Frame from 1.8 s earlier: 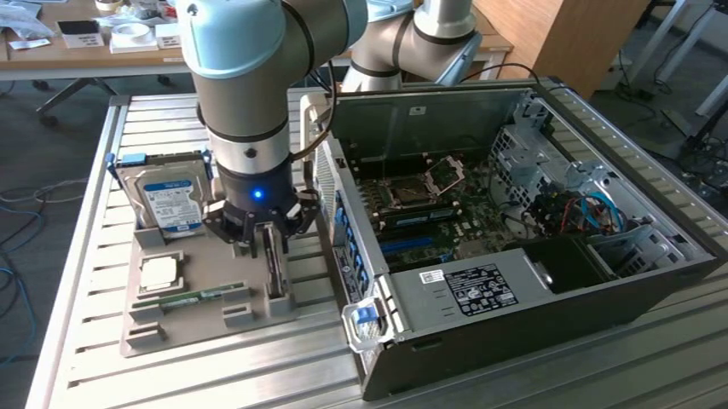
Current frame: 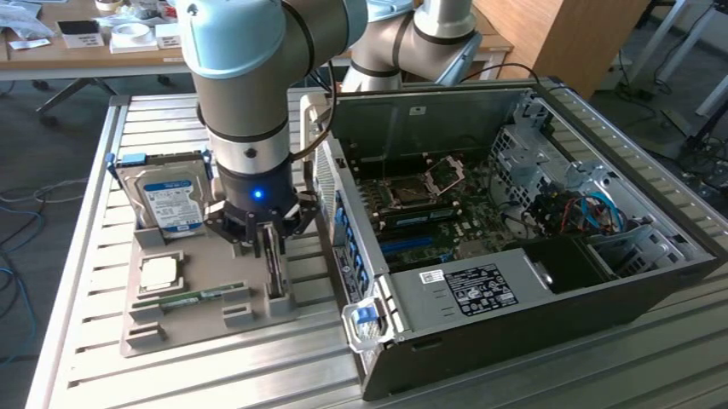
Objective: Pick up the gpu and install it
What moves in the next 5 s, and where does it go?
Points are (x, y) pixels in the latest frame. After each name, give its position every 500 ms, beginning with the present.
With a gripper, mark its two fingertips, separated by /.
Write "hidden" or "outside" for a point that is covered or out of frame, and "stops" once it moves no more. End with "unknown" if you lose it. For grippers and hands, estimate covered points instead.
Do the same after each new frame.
graphics card with black fan: (270, 244) (270, 244) (270, 244) (270, 244) (270, 244) (270, 244) (270, 244) (269, 242) (269, 239) (268, 235) (267, 225)
gripper: (282, 250)/(261, 253) (279, 251)/(264, 253) (278, 251)/(265, 253) (278, 251)/(265, 253) (278, 251)/(265, 253) (278, 251)/(265, 253) (278, 251)/(265, 253) (278, 250)/(265, 253) (278, 248)/(265, 250) (277, 242)/(264, 244) (276, 232)/(262, 235)

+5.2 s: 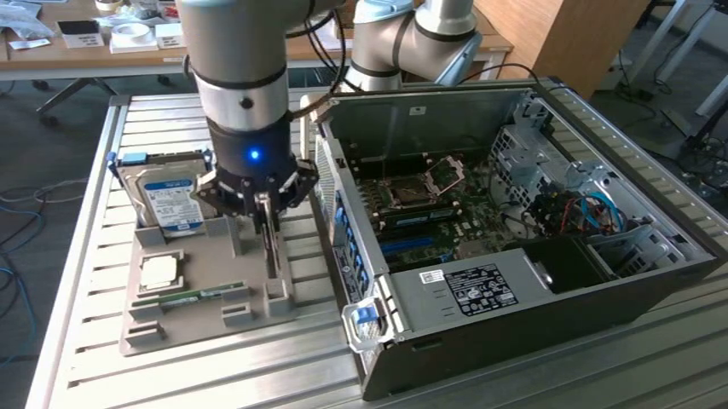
graphics card with black fan: (266, 222) (265, 209) (263, 197) (262, 185) (261, 173) (260, 161) (258, 149) (260, 143) (262, 138) (264, 133) (266, 127)
gripper: (275, 228)/(261, 230) (274, 217)/(260, 219) (272, 205)/(258, 207) (271, 191)/(256, 194) (269, 177)/(253, 179) (268, 162)/(251, 164) (266, 151)/(249, 153) (266, 147)/(249, 149) (265, 138)/(247, 140) (265, 134)/(247, 136) (270, 134)/(252, 136)

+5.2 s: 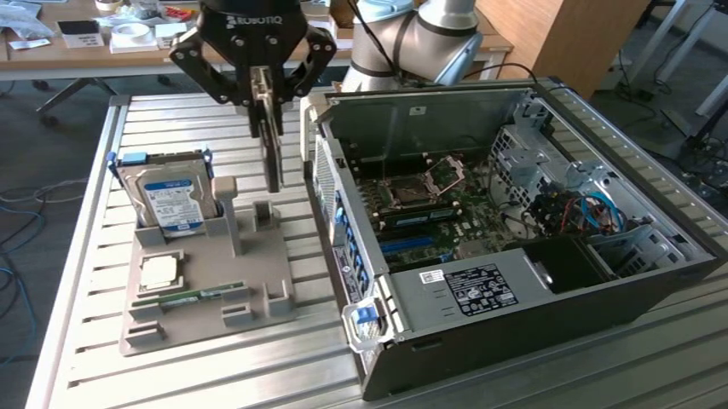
graphics card with black fan: (267, 125) (289, 124) (310, 124) (332, 123) (352, 122) (372, 121) (392, 120) (411, 119) (428, 117) (446, 115) (462, 114)
gripper: (275, 133)/(257, 135) (293, 131)/(276, 133) (314, 129)/(298, 131) (336, 127)/(319, 129) (356, 125)/(341, 126) (376, 123)/(361, 124) (396, 121)/(381, 123) (415, 119)/(400, 120) (433, 117)/(419, 119) (451, 115)/(437, 117) (468, 114)/(455, 115)

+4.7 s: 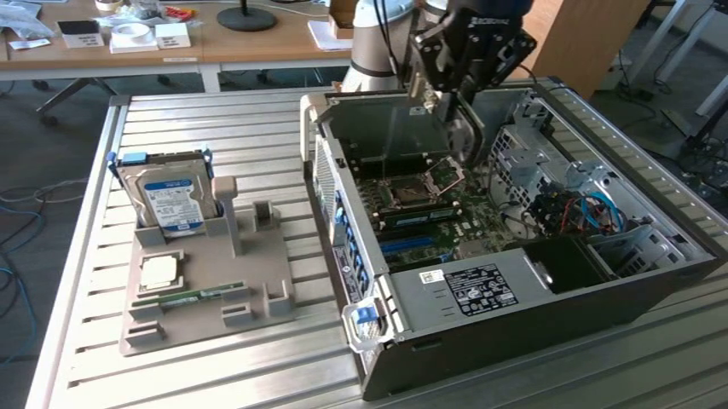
graphics card with black fan: (453, 115) (468, 114) (484, 113) (500, 112) (515, 110) (529, 109) (534, 109) (538, 108) stops
gripper: (457, 115)/(444, 116) (474, 113)/(462, 115) (491, 112)/(478, 113) (507, 110)/(495, 111) (522, 109)/(510, 110) (537, 107)/(526, 109) (548, 106)/(537, 107) stops

